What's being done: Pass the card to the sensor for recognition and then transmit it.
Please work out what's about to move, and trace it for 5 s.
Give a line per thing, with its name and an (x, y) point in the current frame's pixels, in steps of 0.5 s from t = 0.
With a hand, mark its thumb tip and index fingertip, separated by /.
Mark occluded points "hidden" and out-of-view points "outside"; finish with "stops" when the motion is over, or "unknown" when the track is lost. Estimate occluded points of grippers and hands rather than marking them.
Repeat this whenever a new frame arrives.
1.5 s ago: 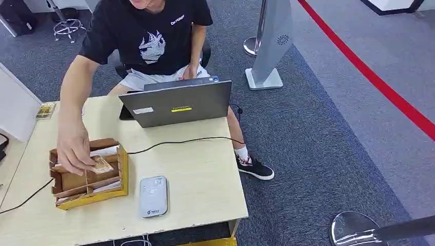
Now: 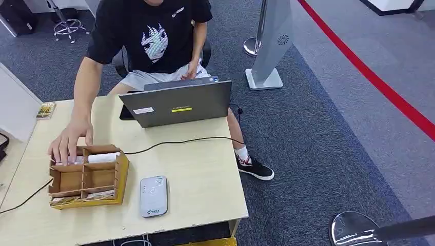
white ID card: hidden (76, 109) (80, 107) (82, 105) (85, 95) (79, 92) (42, 128) (40, 122) (52, 131) (110, 157) (147, 177)
left robot hand: outside (68, 245)/(18, 239) (77, 236)/(30, 214) (88, 213)/(50, 176) (80, 182)/(53, 139) (58, 152)/(41, 104) (37, 136)/(24, 92) (35, 126)/(33, 116) (55, 133)/(55, 126) (112, 159)/(114, 152) (147, 179)/(149, 171)
right robot hand: outside outside (314, 245)/(324, 236) (306, 243)/(317, 233) (294, 241)/(305, 229) (284, 239)/(294, 227) (278, 238)/(287, 225) (277, 238)/(286, 225) (279, 239)/(288, 226) (272, 233)/(286, 217) (265, 227)/(283, 209)
human hand on the left: (90, 144)/(73, 162) (88, 110)/(74, 123) (89, 99)/(81, 105) (90, 102)/(85, 102) (87, 92)/(85, 95) (76, 88)/(77, 96) (40, 123)/(44, 134) (34, 112)/(39, 123) (131, 86)/(135, 96) (182, 76)/(187, 84) (182, 77)/(186, 85)
human hand on the right: (185, 75)/(188, 80) (196, 73)/(198, 78) (163, 29)/(159, 31) (143, 0)/(137, 0) (146, 0)/(140, 0) (144, 0)/(138, 0) (145, 0)/(139, 0) (145, 0)/(139, 0) (139, 4)/(136, 8) (134, 7)/(133, 12) (136, 12)/(133, 17)

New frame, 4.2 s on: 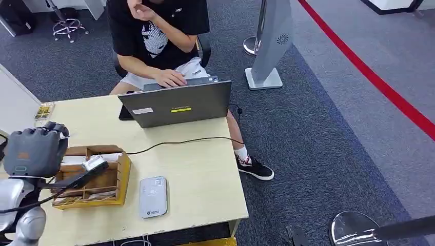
white ID card: (58, 137) (144, 171) (149, 181) (150, 186) (139, 179) (122, 168) (98, 154) (68, 150) (62, 148) (68, 132) (74, 115)
left robot hand: (65, 138)/(66, 131) (143, 173)/(145, 165) (150, 183)/(152, 175) (151, 191)/(153, 185) (143, 183)/(144, 176) (127, 170)/(127, 163) (100, 156)/(98, 149) (66, 154)/(62, 147) (64, 155)/(58, 144) (76, 158)/(65, 131) (89, 160)/(72, 118)
right robot hand: (280, 239)/(290, 226) (266, 230)/(283, 211) (264, 225)/(283, 208) (264, 223)/(283, 207) (264, 223)/(283, 206) (269, 228)/(285, 211) (277, 236)/(288, 220) (276, 238)/(285, 224) stops
human hand on the left: (181, 77)/(185, 84) (184, 76)/(188, 84) (181, 77)/(184, 85) (183, 77)/(184, 86) (184, 77)/(185, 85) (184, 76)/(186, 85) (181, 75)/(181, 84) (137, 83)/(130, 93) (98, 136)/(79, 145) (110, 112)/(96, 118) (121, 87)/(113, 91)
human hand on the right: (135, 6)/(134, 12) (134, 8)/(132, 12) (137, 15)/(135, 20) (139, 18)/(137, 22) (139, 18)/(137, 22) (139, 18)/(136, 22) (140, 19)/(137, 23) (153, 30)/(150, 36) (171, 56)/(172, 64) (177, 63)/(179, 70) (183, 69)/(186, 76)

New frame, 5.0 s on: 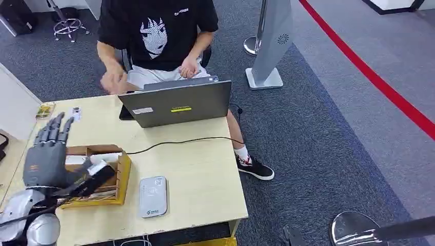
left robot hand: (89, 160)/(72, 118) (132, 190)/(152, 152) (141, 214)/(160, 186) (128, 224)/(138, 186) (94, 218)/(87, 175) (86, 219)/(76, 176) (87, 220)/(80, 177) (88, 219)/(84, 176) (94, 217)/(92, 176) (100, 216)/(100, 175) (105, 214)/(108, 175)
right robot hand: (276, 241)/(285, 228) (263, 227)/(281, 210) (267, 227)/(287, 211) (275, 229)/(296, 213) (290, 240)/(304, 224) (294, 242)/(306, 225) (293, 241)/(305, 225) (292, 240)/(303, 225) (292, 240)/(302, 226) stops
human hand on the left: (121, 87)/(113, 91) (195, 71)/(196, 83) (192, 71)/(192, 83) (191, 74)/(191, 83) (169, 33)/(172, 37) (147, 5)/(153, 5) (123, 44)/(125, 47) (98, 99)/(94, 105) (100, 100)/(97, 105) (103, 101)/(99, 105) (105, 101)/(101, 105)

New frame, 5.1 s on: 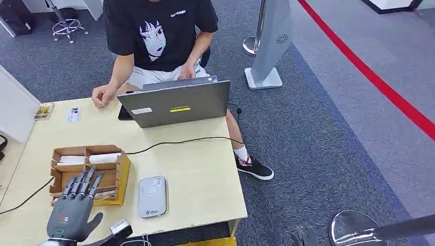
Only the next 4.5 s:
yellow patterned card: hidden hidden hidden hidden (86, 182) (41, 125) (47, 113) (52, 104) hidden hidden
left robot hand: (101, 213)/(102, 174) (96, 213)/(96, 173) (97, 207)/(97, 186) (94, 202)/(95, 188) (82, 185)/(83, 177) (42, 132)/(43, 122) (43, 131)/(39, 113) (43, 132)/(36, 102) (40, 143)/(27, 100) (22, 166)/(0, 133)
right robot hand: (290, 241)/(299, 228) (290, 241)/(300, 226) (290, 241)/(300, 226) (290, 241)/(300, 226) (289, 240)/(299, 227) (284, 240)/(293, 227) (281, 240)/(290, 227) (279, 240)/(287, 227) (281, 240)/(290, 226) (286, 239)/(296, 224)
human hand on the left: (105, 101)/(101, 105) (105, 101)/(101, 105) (105, 101)/(101, 105) (106, 101)/(101, 105) (96, 102)/(88, 107) (51, 107)/(35, 111) (49, 105)/(37, 110) (74, 98)/(66, 103) (180, 74)/(176, 80) (180, 71)/(177, 79)

